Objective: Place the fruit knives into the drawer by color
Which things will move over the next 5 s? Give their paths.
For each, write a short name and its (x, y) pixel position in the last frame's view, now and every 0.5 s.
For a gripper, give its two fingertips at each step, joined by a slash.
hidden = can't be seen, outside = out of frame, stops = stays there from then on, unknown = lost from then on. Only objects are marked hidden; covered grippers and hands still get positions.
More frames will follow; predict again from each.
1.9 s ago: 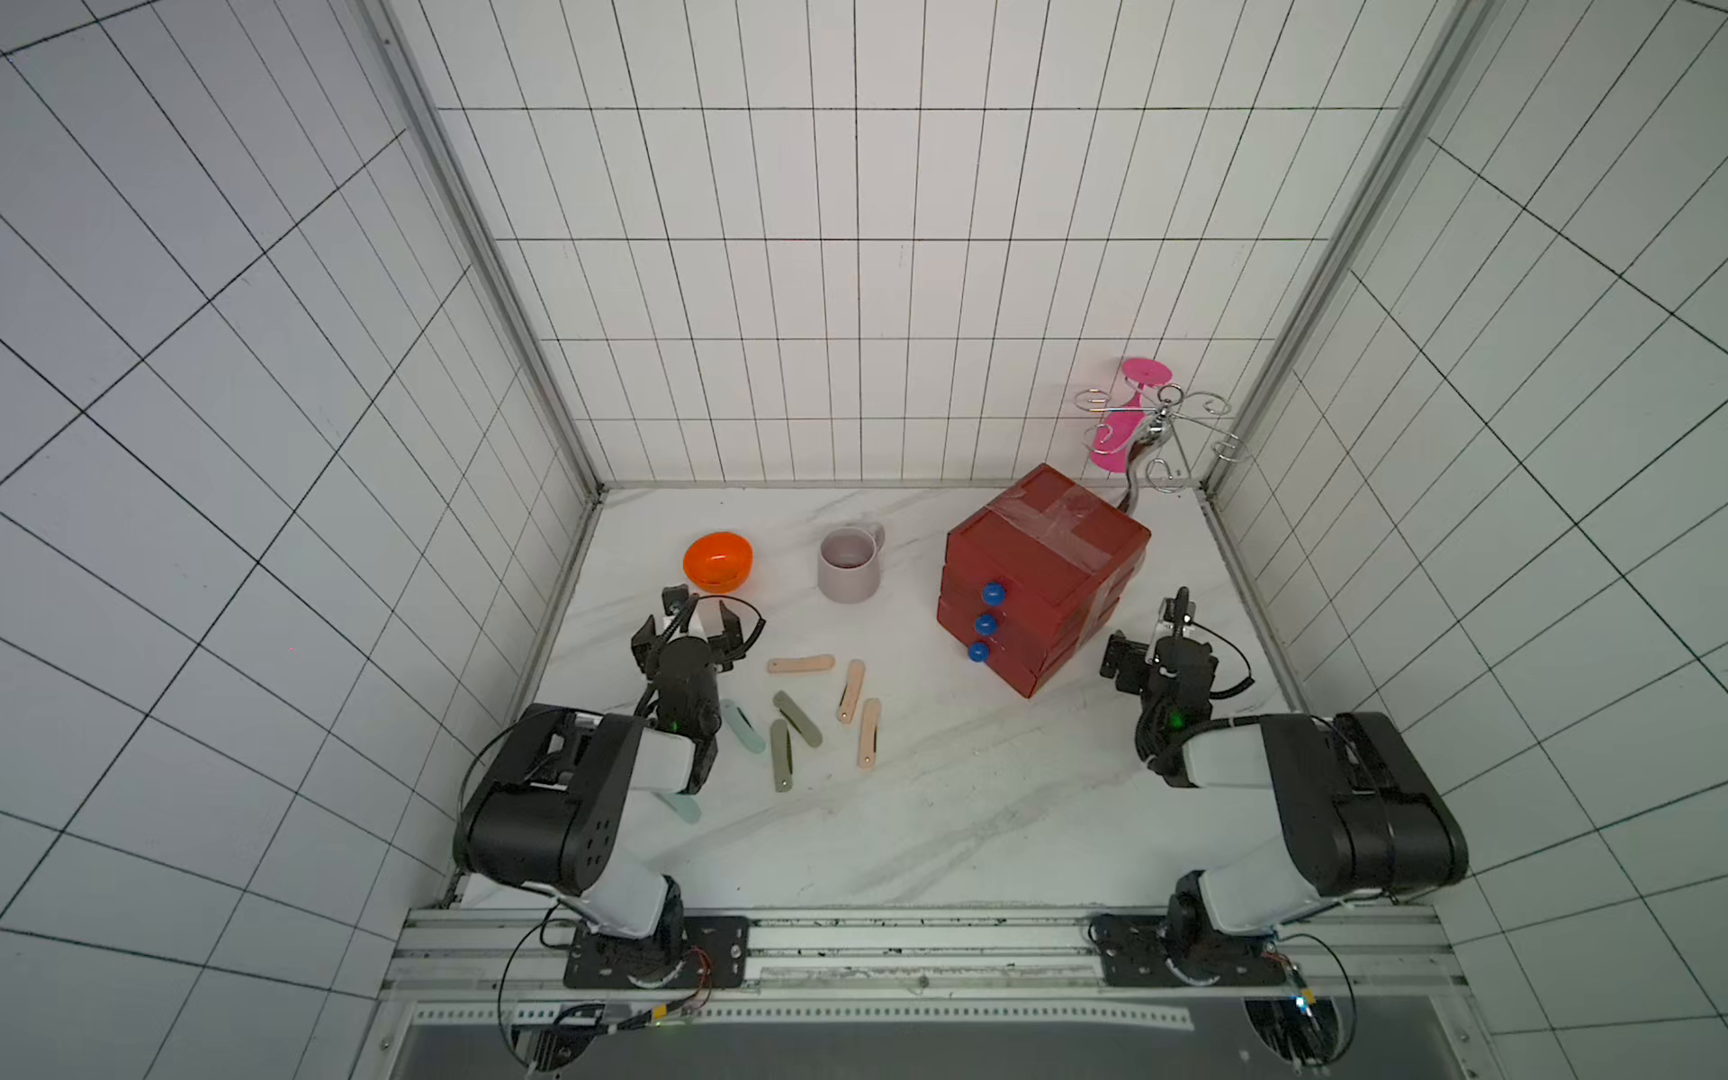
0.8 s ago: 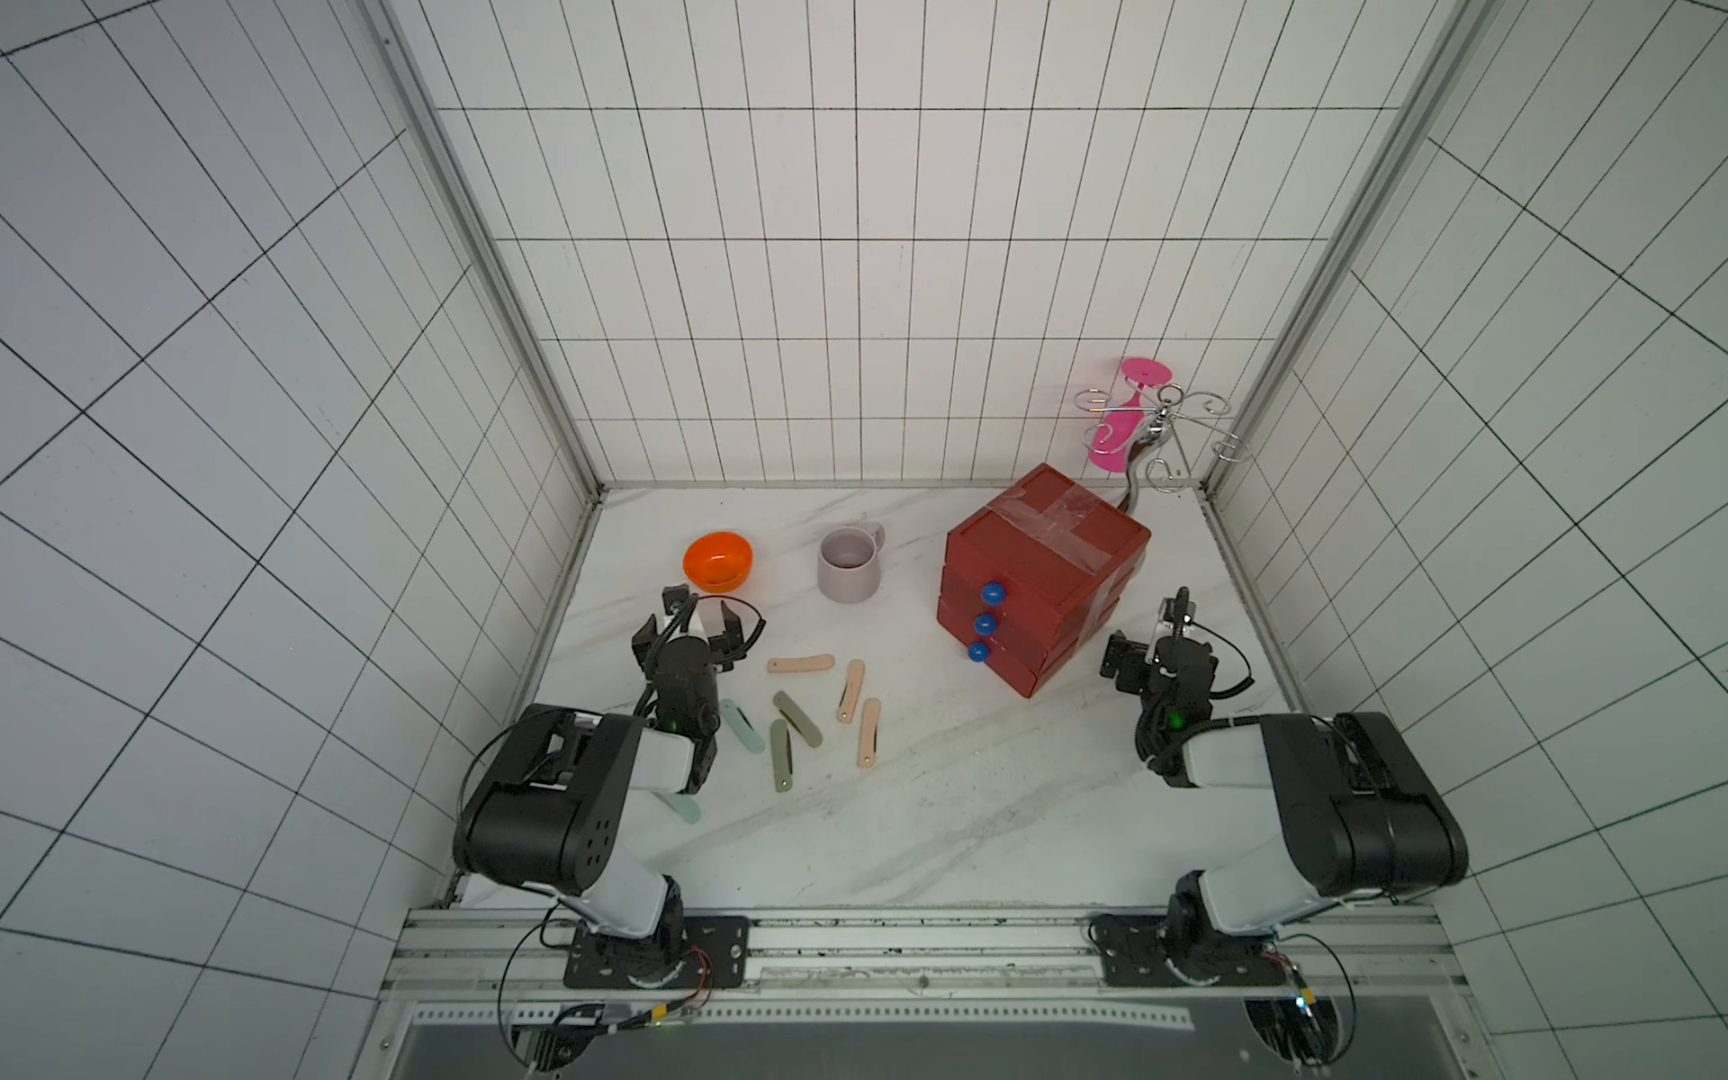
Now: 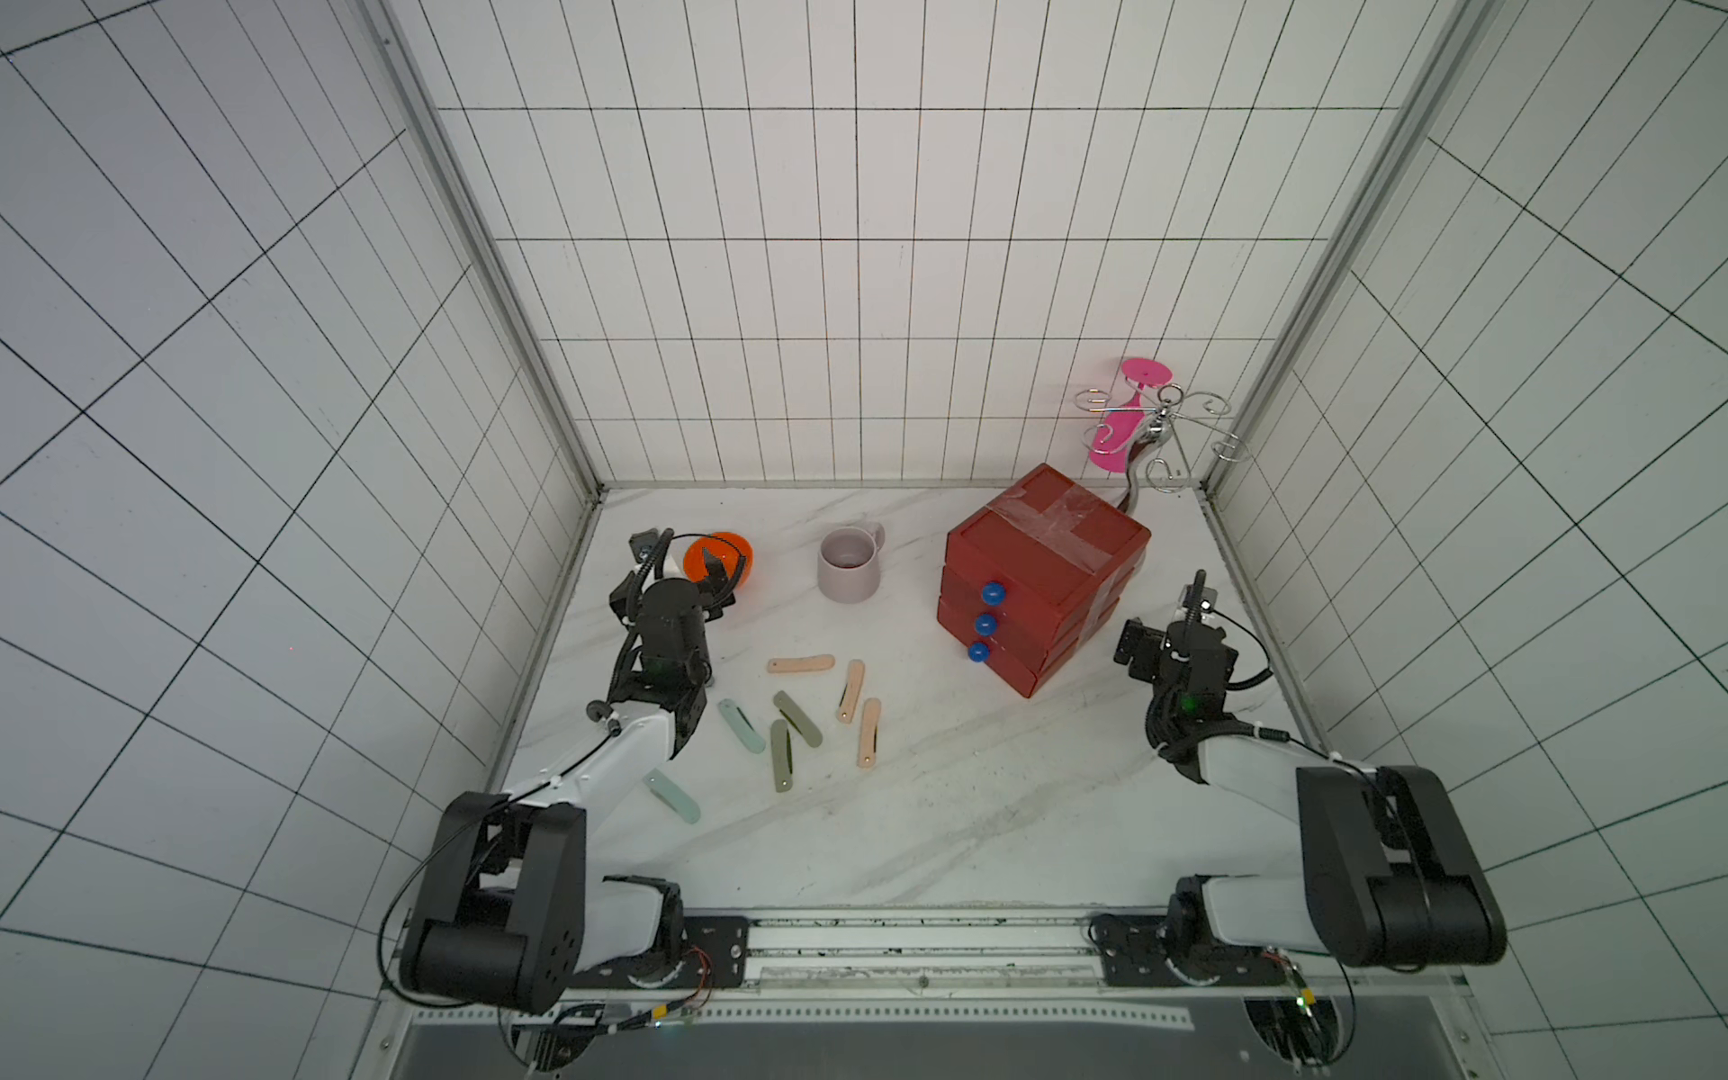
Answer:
left gripper: (640, 567)/(713, 556) (659, 556)/(713, 543) (810, 524)/(837, 521) (848, 534)/(876, 537) (886, 545)/(916, 553) (908, 557)/(936, 570) (931, 578)/(956, 595) (948, 586)/(972, 603) (962, 578)/(987, 595) (972, 567)/(998, 583) (973, 570)/(1000, 587)
right gripper: (1129, 621)/(1188, 626) (1164, 664)/(1201, 637) (1166, 659)/(1199, 618) (1162, 632)/(1184, 594) (1157, 606)/(1169, 570) (1129, 582)/(1139, 549) (1095, 570)/(1106, 541) (1083, 566)/(1093, 539) stops

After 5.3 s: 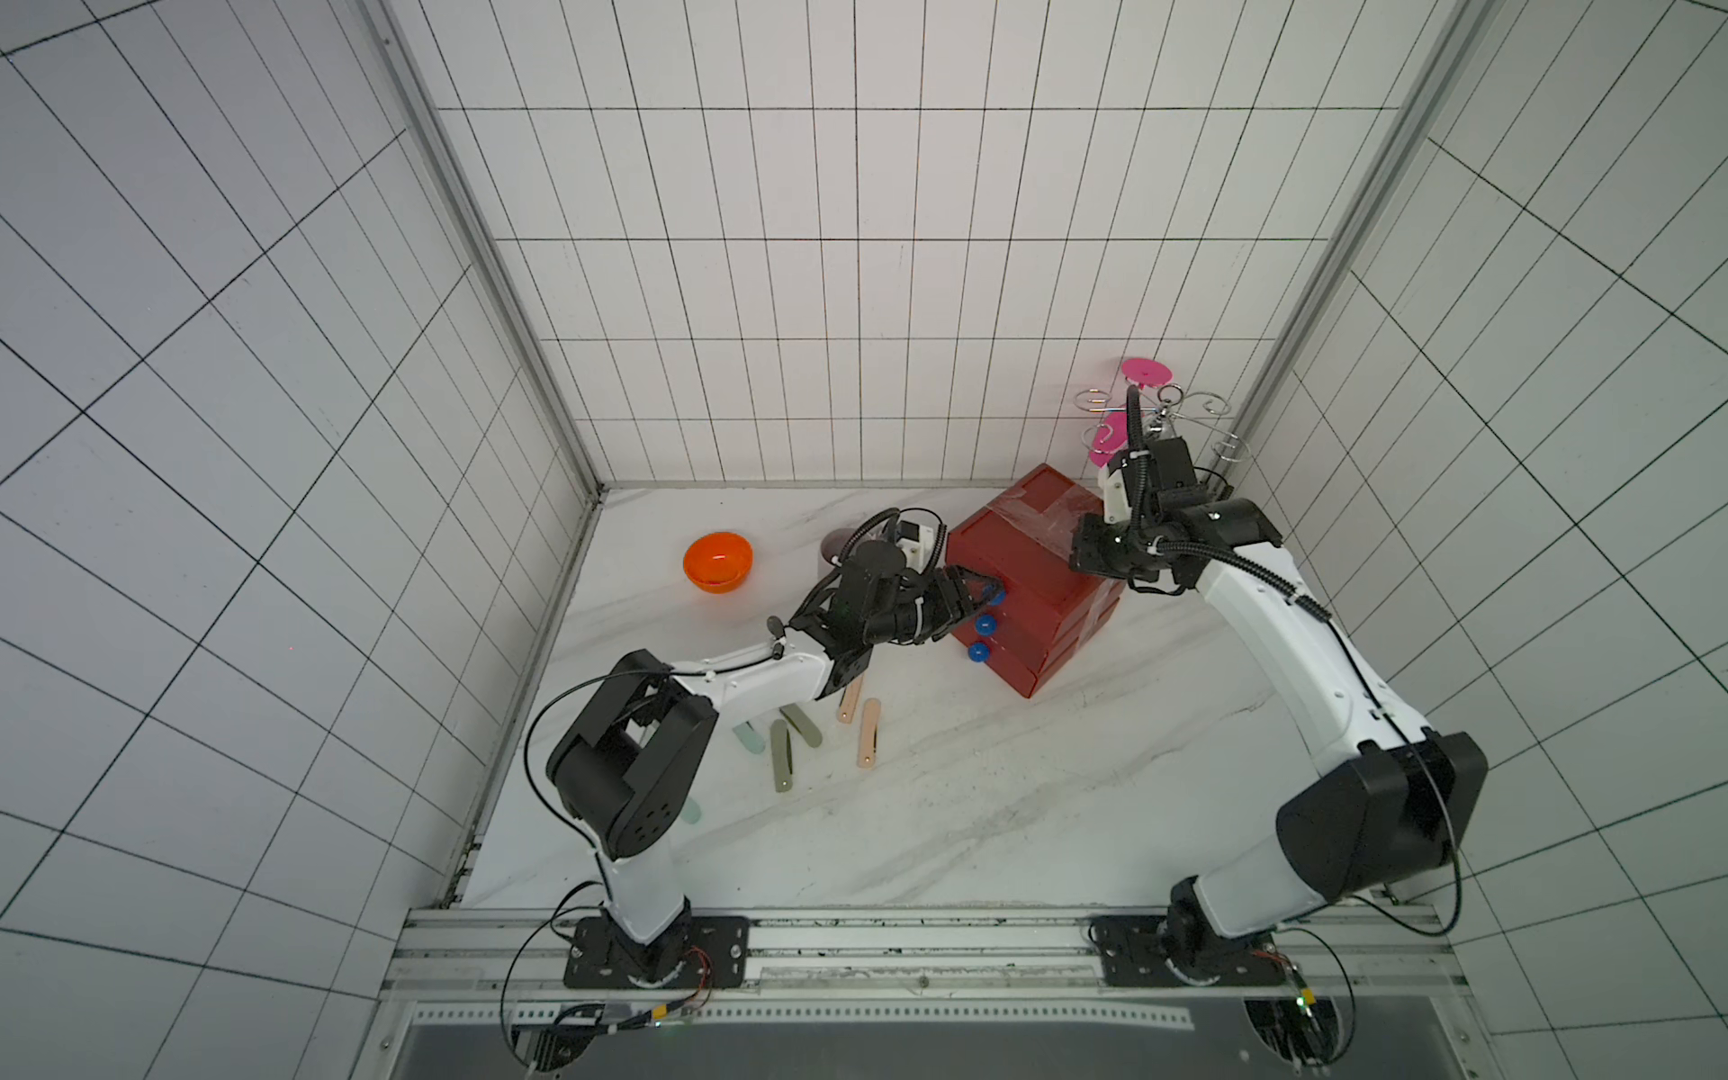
red drawer with blue knob: (1040, 551) (1040, 551) (1040, 551) (1035, 556) (1018, 570) (1003, 583) stops
left gripper: (975, 572)/(1002, 591) (980, 580)/(1002, 597) (987, 582)/(1002, 594) (982, 588)/(995, 600) (961, 601)/(975, 615) (944, 614)/(957, 627) (928, 613)/(943, 632) (882, 626)/(901, 645) (799, 679)/(836, 683) (744, 732)/(795, 725) (748, 750)/(798, 746)

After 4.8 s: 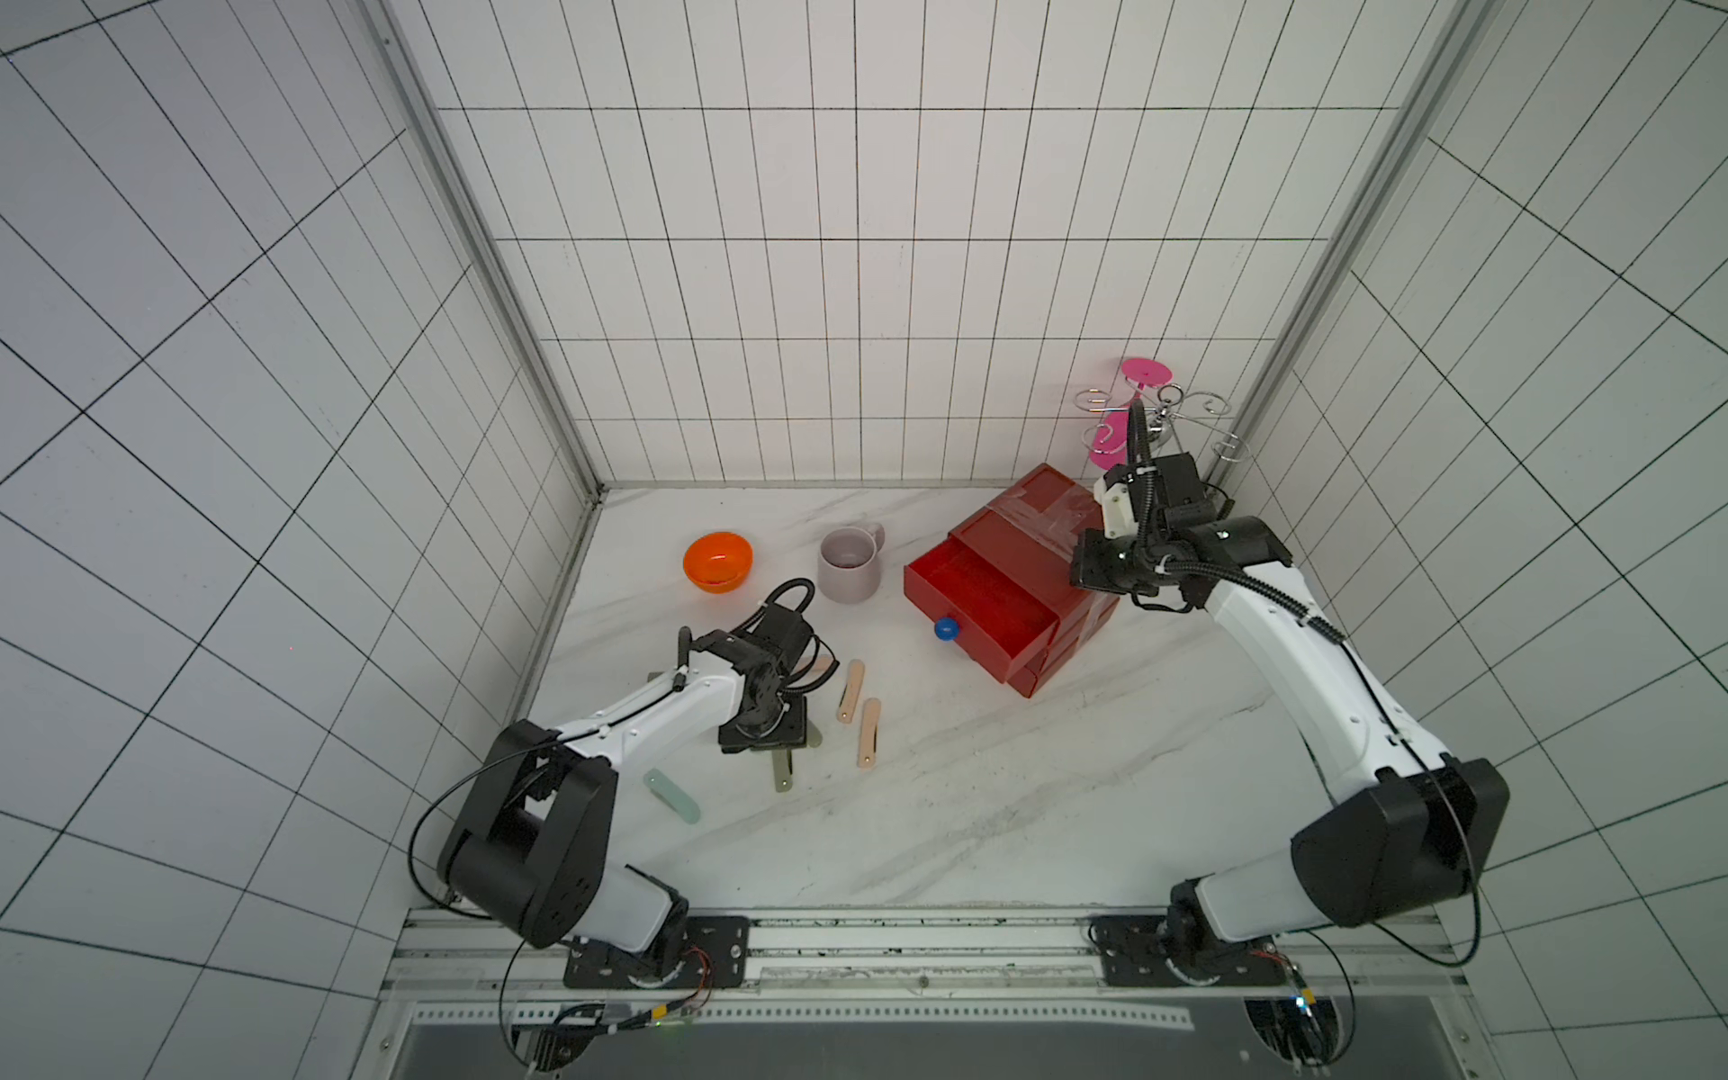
olive green fruit knife: (780, 756) (780, 756) (780, 756) (780, 756) (783, 754) (786, 752) (786, 748) (778, 742) (769, 737) (786, 694) (821, 629)
left gripper: (745, 748)/(796, 742) (753, 753)/(799, 751) (756, 756)/(802, 753) (761, 764)/(805, 764) (768, 762)/(804, 762) (774, 760)/(803, 760) (775, 759)/(799, 759) (767, 756)/(788, 756) (759, 751)/(780, 751) (775, 708)/(799, 706) (814, 645)/(835, 643)

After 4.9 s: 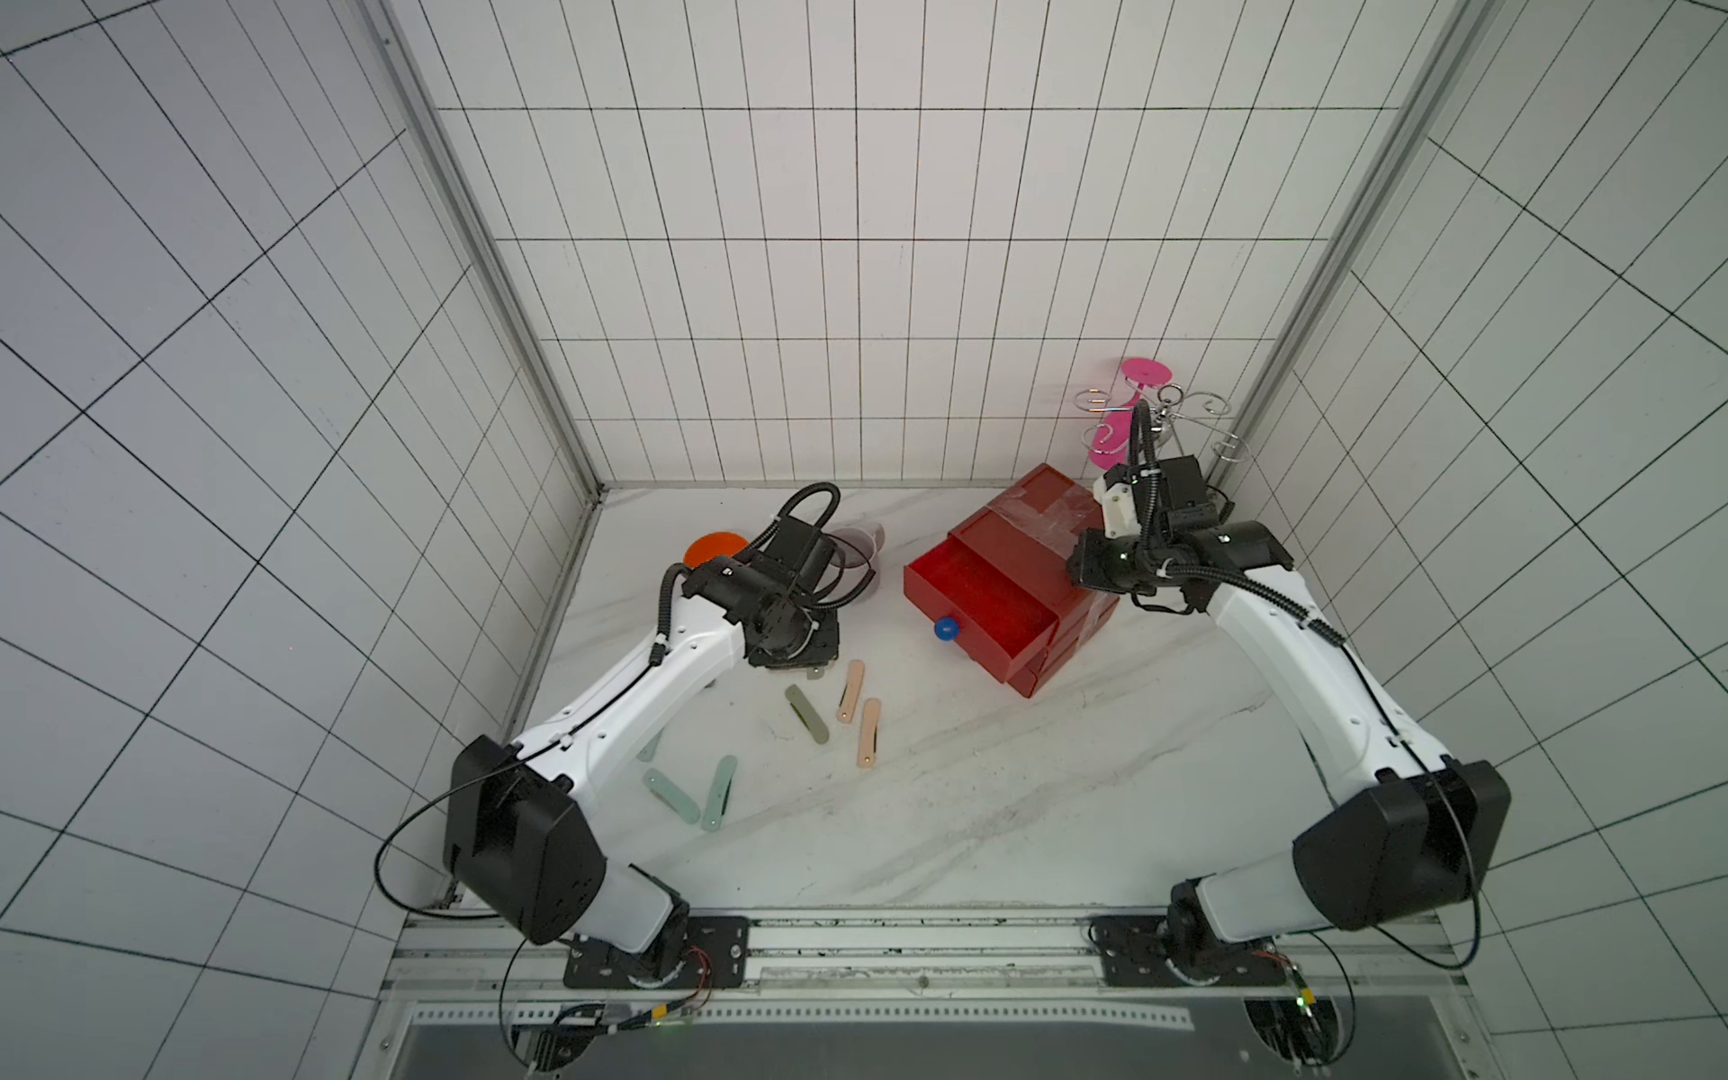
olive green fruit knife: (807, 643) (877, 575) (964, 551) (969, 567) (961, 578) (952, 578) stops
left gripper: (799, 659)/(821, 656) (872, 591)/(894, 589) (959, 567)/(980, 564) (961, 580)/(983, 578) (950, 591)/(972, 589) (941, 589)/(967, 585) (932, 589)/(969, 584) (900, 587)/(942, 581) (834, 591)/(875, 583) (783, 636)/(825, 626) (769, 678)/(812, 667)

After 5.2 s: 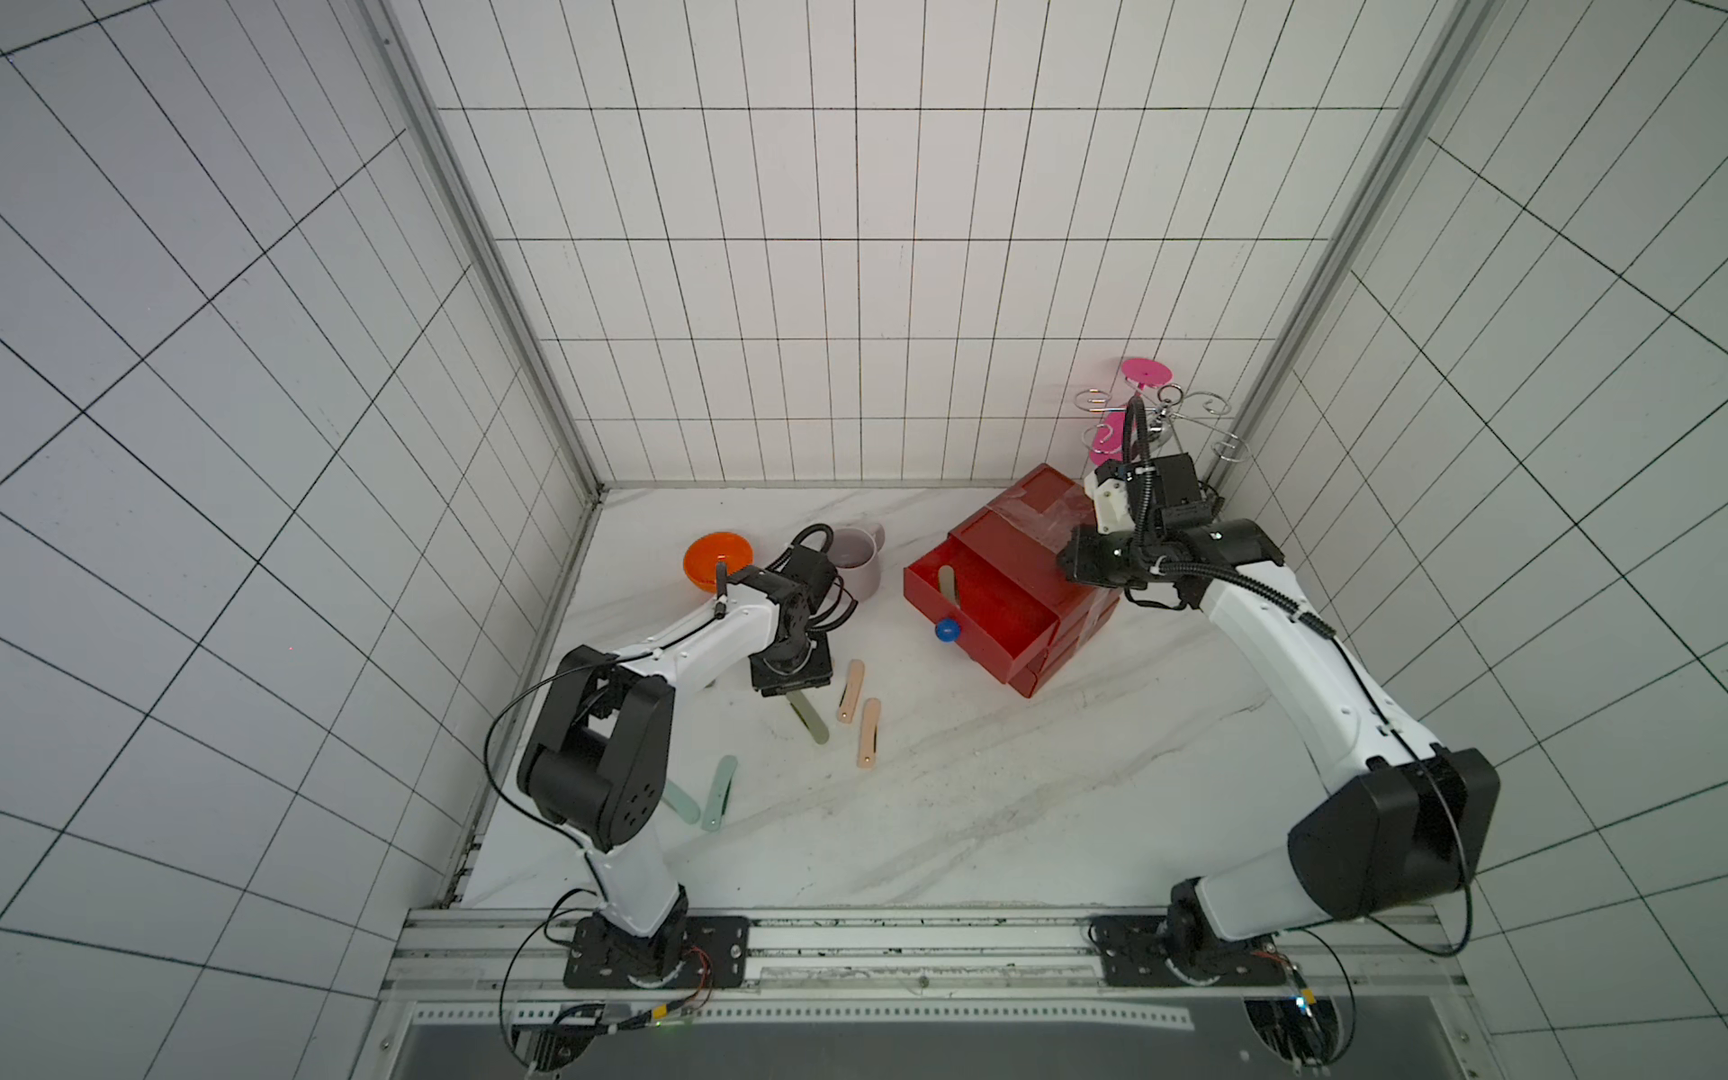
olive green fruit knife: (807, 713) (807, 713) (807, 713) (801, 716) (794, 719) (791, 722) (790, 727) (792, 717) (809, 672) (841, 605) (891, 586)
left gripper: (772, 691)/(815, 680) (778, 705)/(815, 694) (780, 710)/(818, 699) (783, 716)/(811, 708) (782, 718)/(805, 715) (780, 720)/(802, 720) (778, 726)/(801, 725) (781, 717)/(802, 714) (799, 672)/(820, 670) (831, 605)/(852, 602) (880, 586)/(902, 584)

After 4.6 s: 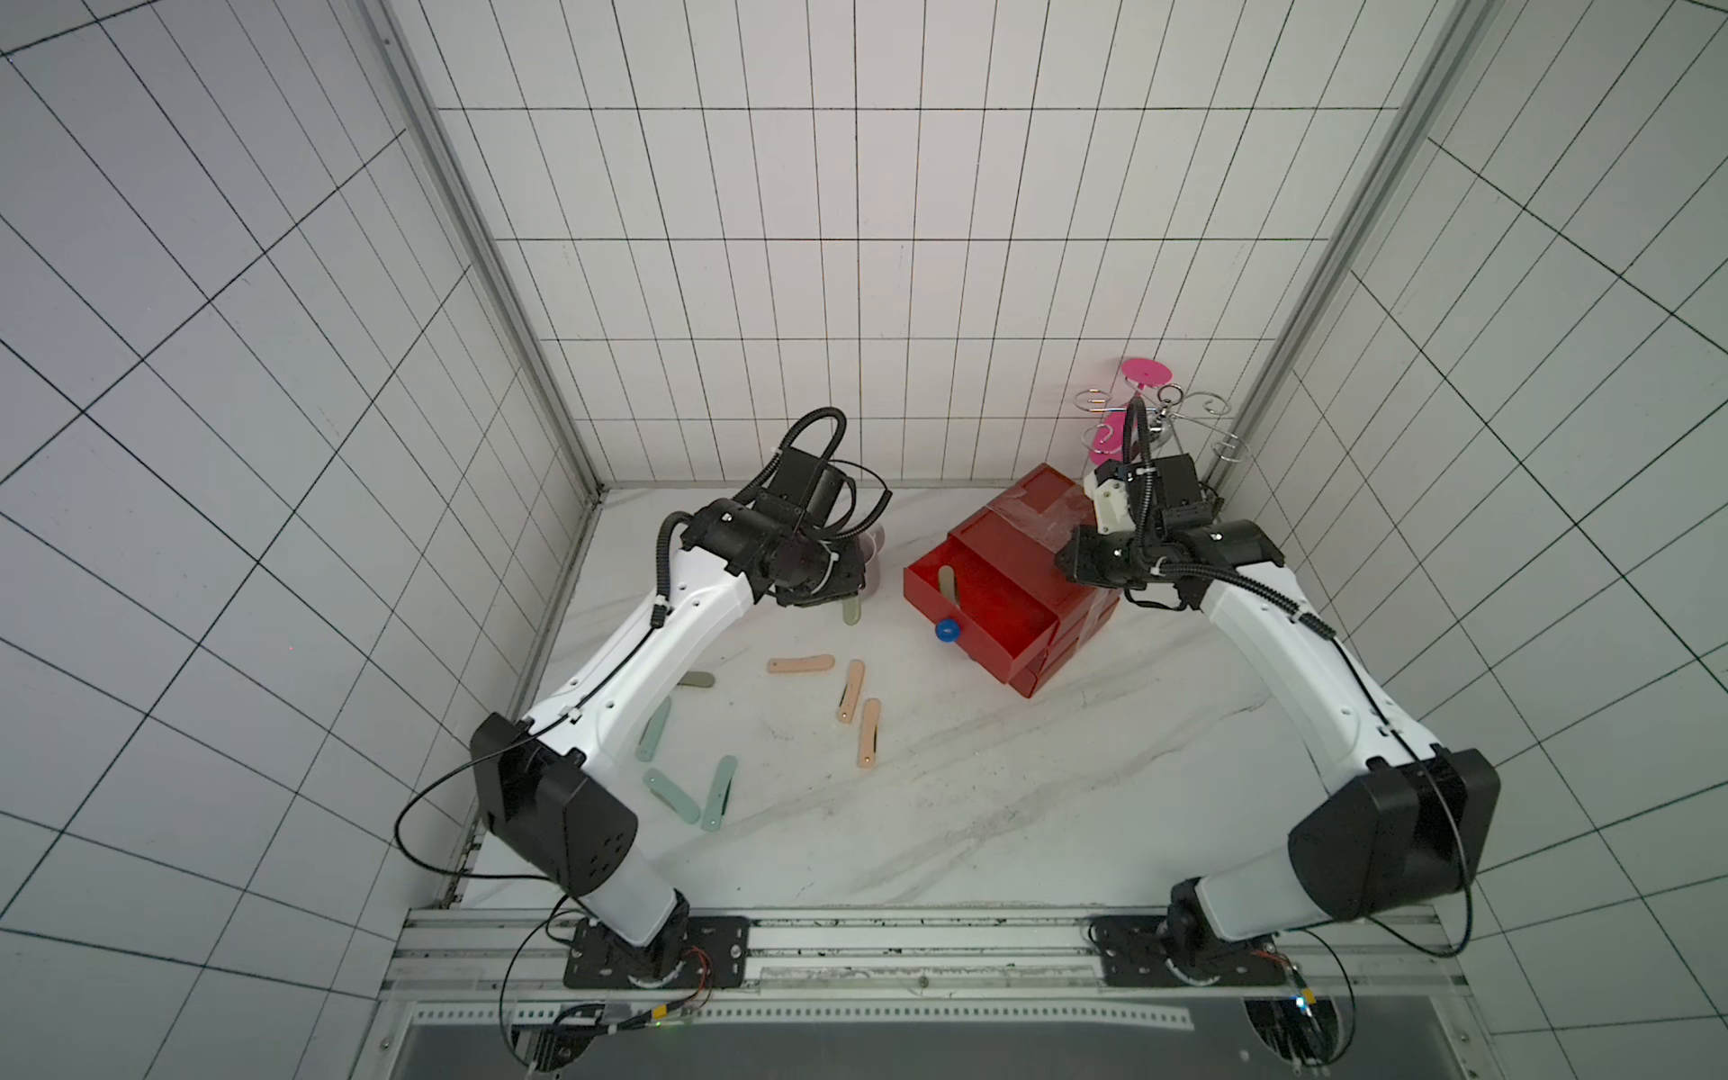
olive green fruit knife: (848, 591) (902, 585) (956, 578) (976, 582) (975, 590) (974, 596) stops
left gripper: (837, 591)/(859, 589) (891, 585)/(913, 583) (945, 578)/(967, 577) (965, 580)/(987, 580) (964, 587)/(985, 587) (958, 591)/(988, 588) (948, 583)/(989, 575) (899, 569)/(939, 560) (776, 602)/(816, 586) (687, 657)/(727, 636) (667, 681)/(706, 663)

